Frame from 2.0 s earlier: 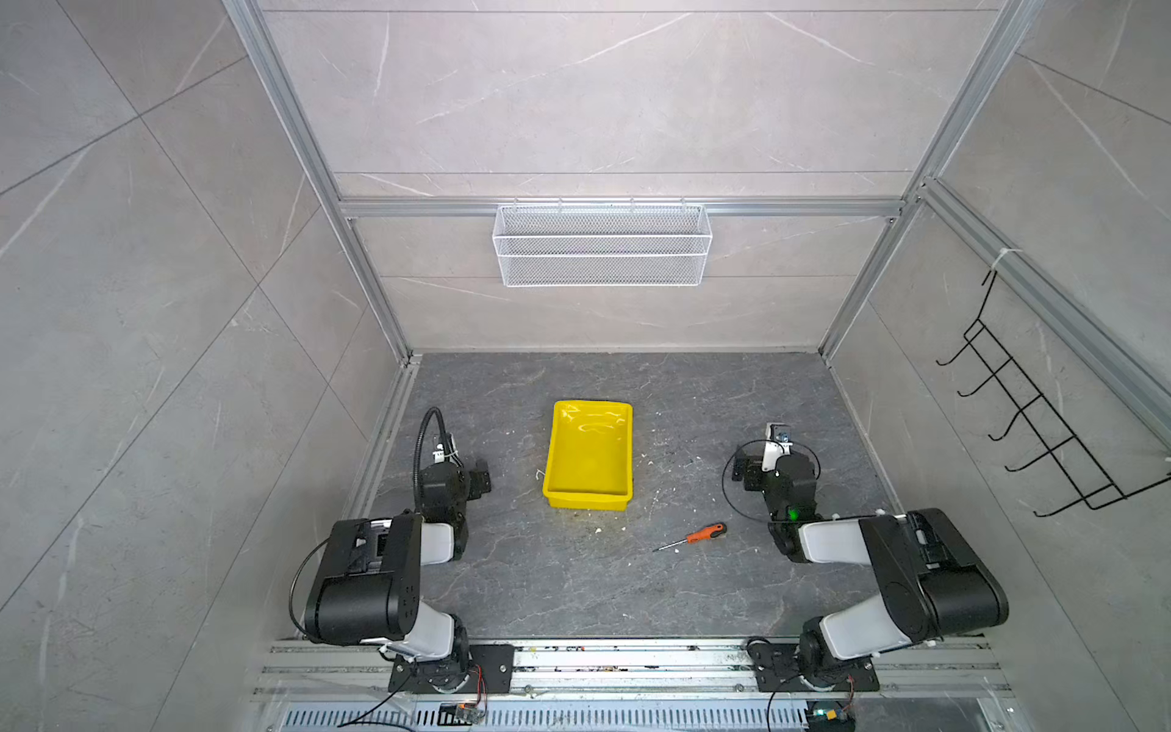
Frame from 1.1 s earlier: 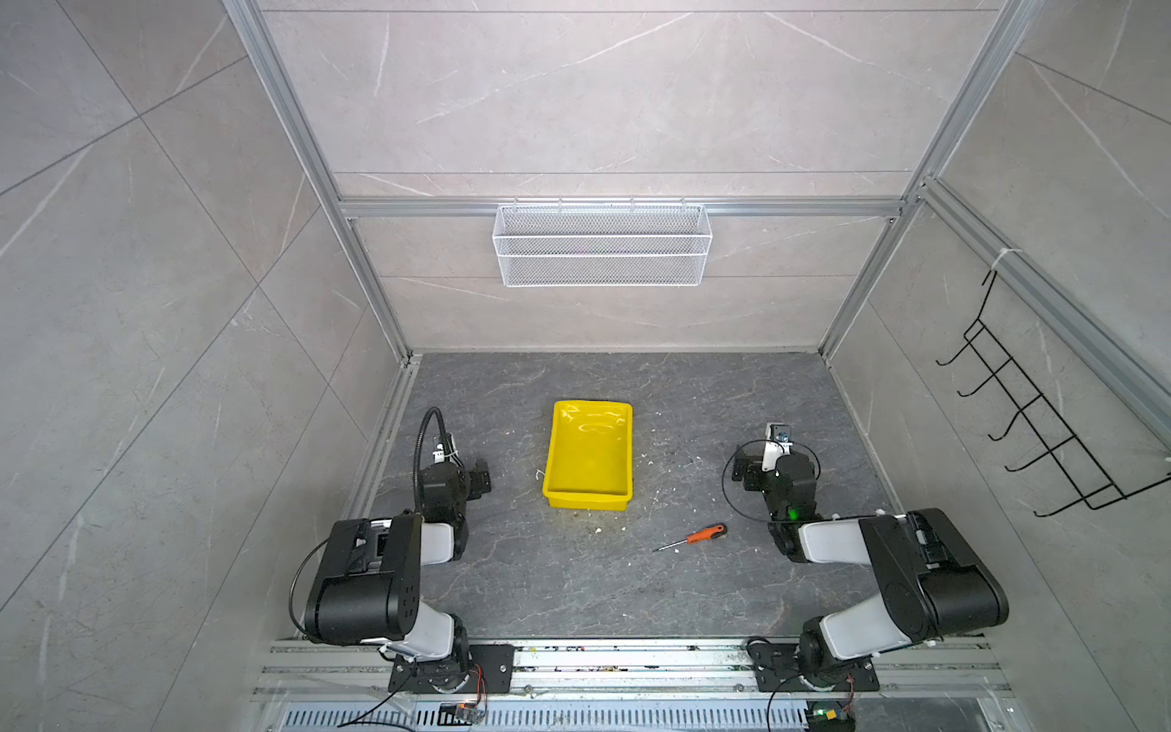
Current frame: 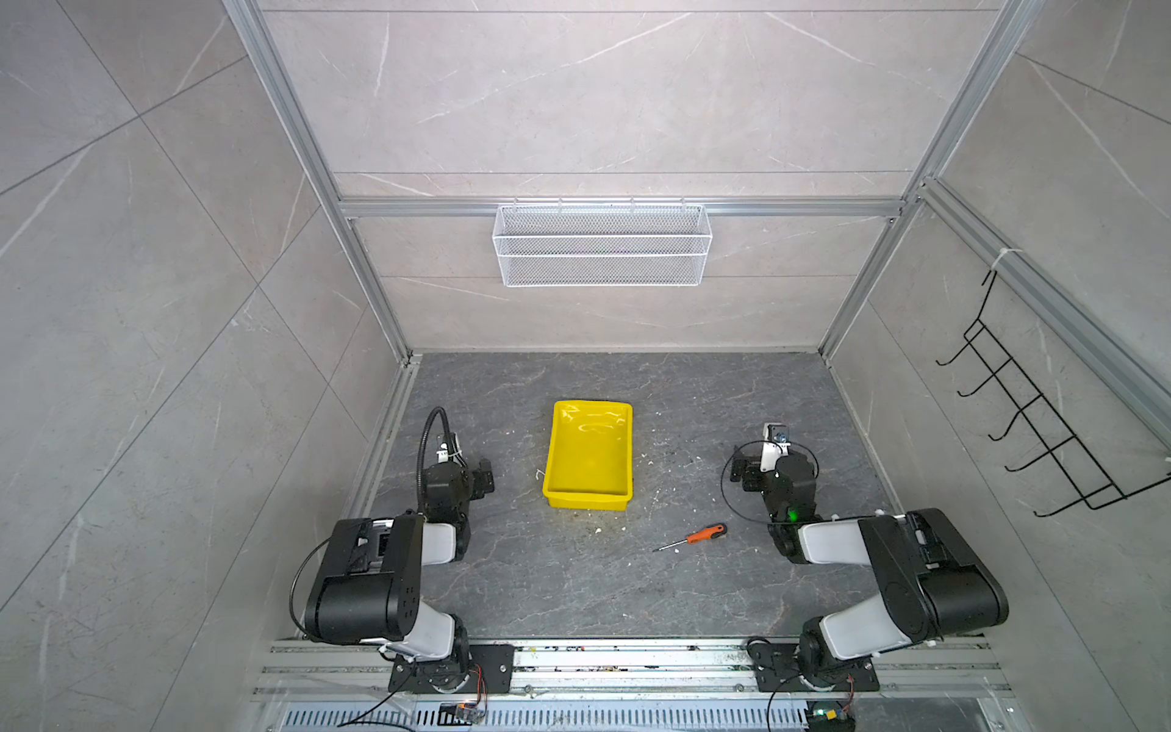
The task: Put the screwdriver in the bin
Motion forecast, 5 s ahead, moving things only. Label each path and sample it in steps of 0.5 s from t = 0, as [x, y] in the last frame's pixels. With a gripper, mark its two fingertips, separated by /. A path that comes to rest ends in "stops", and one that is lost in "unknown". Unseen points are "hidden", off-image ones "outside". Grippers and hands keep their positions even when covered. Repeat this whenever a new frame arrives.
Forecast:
left gripper: [435, 470]/[483, 468] [479, 453]/[527, 457] [471, 474]/[520, 476] [464, 487]/[502, 506] [465, 508]/[501, 533] stops
right gripper: [741, 457]/[792, 459] [767, 445]/[816, 458] [773, 430]/[820, 448] [796, 422]/[832, 450] [750, 446]/[776, 474] [718, 496]/[738, 526] [709, 513]/[728, 542] [708, 517]/[725, 543] [705, 520]/[721, 542] [707, 526]/[717, 539] [706, 500]/[714, 506]

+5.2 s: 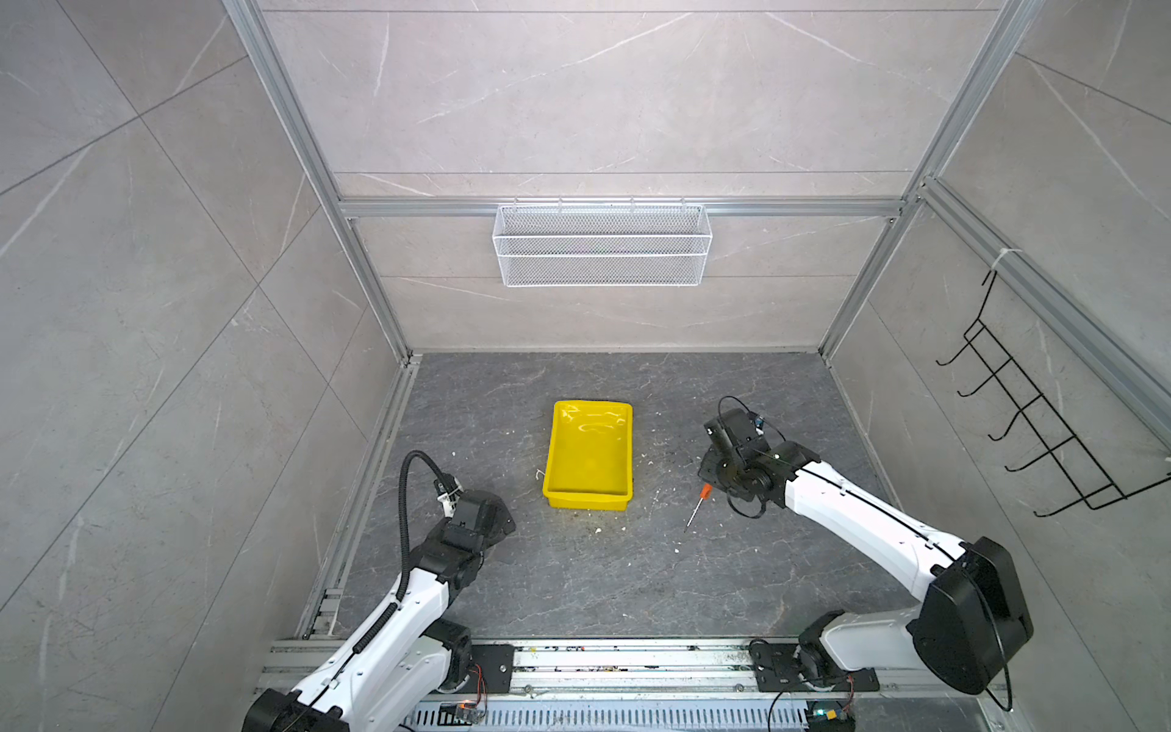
orange-handled screwdriver: [703, 498] [664, 470] [621, 458] [580, 448] [575, 460] stops
right gripper: [704, 481]/[714, 485] [664, 454]/[673, 457] [618, 440]/[628, 443] [576, 430]/[587, 432] [575, 437]/[600, 440] [600, 407]/[634, 412] [684, 443]/[726, 445] [742, 468]/[802, 471] [737, 461]/[794, 465] stops

